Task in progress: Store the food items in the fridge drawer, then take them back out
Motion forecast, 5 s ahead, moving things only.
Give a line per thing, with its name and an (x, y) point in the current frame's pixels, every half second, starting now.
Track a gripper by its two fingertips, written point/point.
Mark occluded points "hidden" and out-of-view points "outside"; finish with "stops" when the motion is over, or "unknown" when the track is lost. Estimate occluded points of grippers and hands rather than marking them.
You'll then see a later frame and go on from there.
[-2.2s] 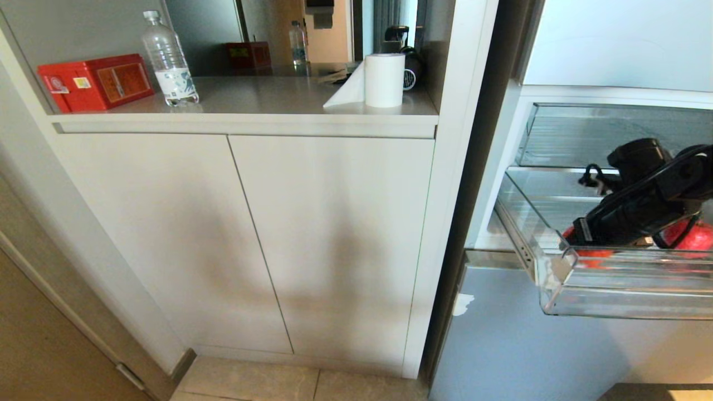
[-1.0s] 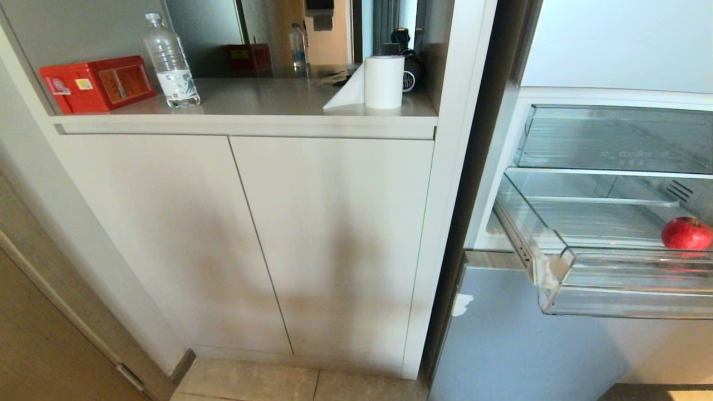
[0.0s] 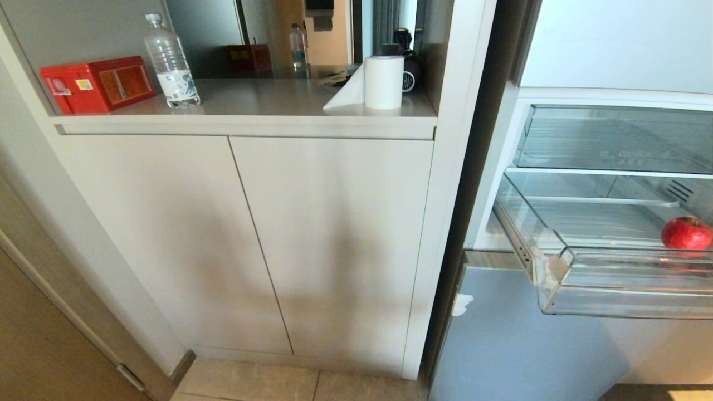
red pomegranate: (687, 235) (605, 216) (522, 196) (444, 180) (396, 177) stops

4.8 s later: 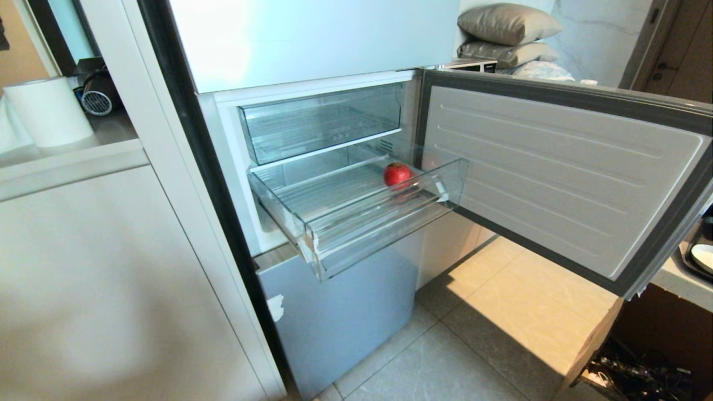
red pomegranate: (398, 176) (398, 176) (398, 176) (398, 176) (398, 176) (398, 176) (398, 176) (398, 176) (398, 176) (396, 177) (468, 184)

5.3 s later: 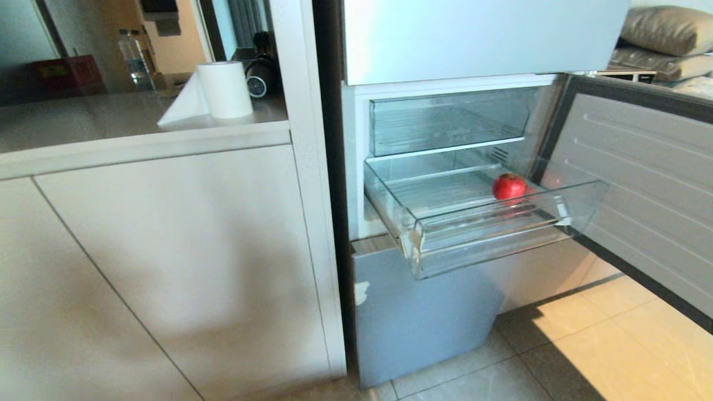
red pomegranate: (509, 188) (523, 191) (524, 193) (541, 209) (553, 221) stops
robot's right gripper: outside outside outside outside outside outside (704, 218)/(705, 218) (623, 195)/(625, 195) (575, 200)/(608, 203) (542, 204)/(585, 207) (529, 209)/(574, 213)

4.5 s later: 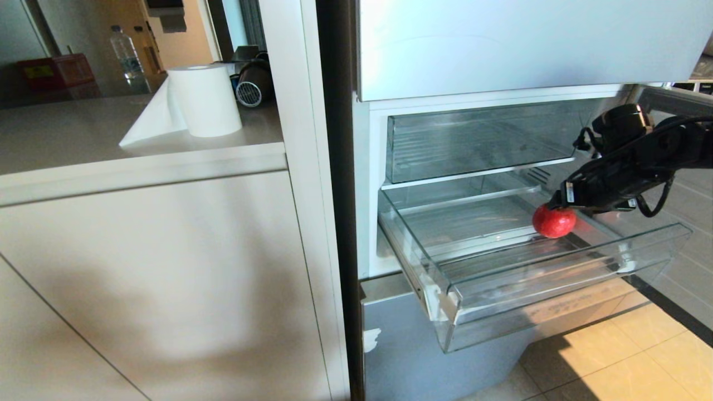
red pomegranate: (553, 221) (553, 221) (552, 220) (556, 208) (589, 209) (646, 228) (712, 344) (712, 400) stops
robot's right gripper: (544, 205)/(587, 208) (530, 209)/(575, 213) (528, 211)/(566, 214) (533, 203)/(563, 208) (548, 195)/(584, 200) (614, 211)/(660, 219) outside outside outside stops

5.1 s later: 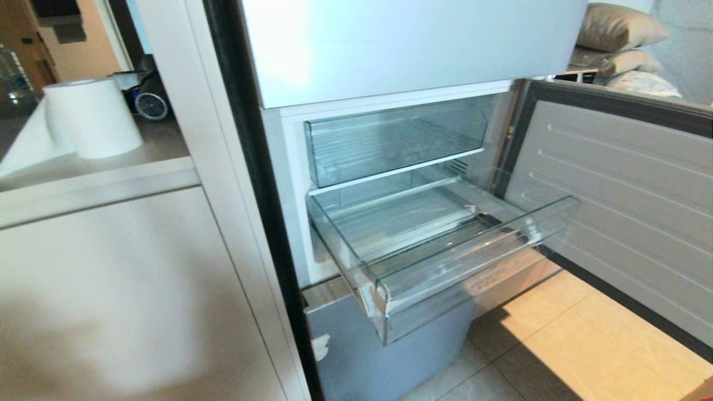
red pomegranate: (712, 400) hidden hidden hidden hidden hidden hidden hidden hidden hidden (695, 249)
robot's right gripper: outside outside outside outside outside outside outside outside outside (703, 229)/outside (682, 230)/outside

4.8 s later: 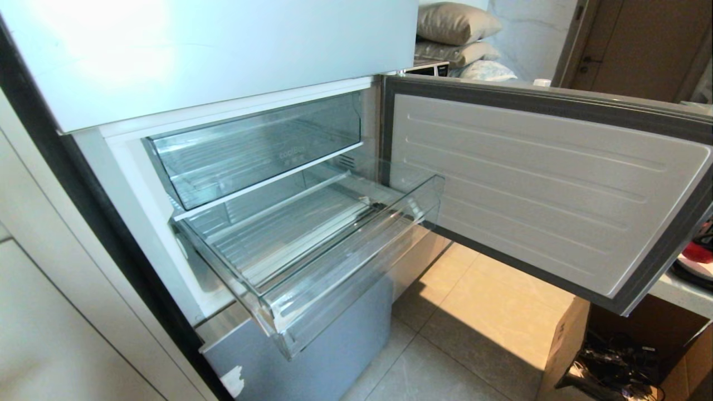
robot's right gripper: (686, 229)/outside (678, 230)/outside (679, 227)/outside (697, 224)/outside outside outside outside outside outside stops

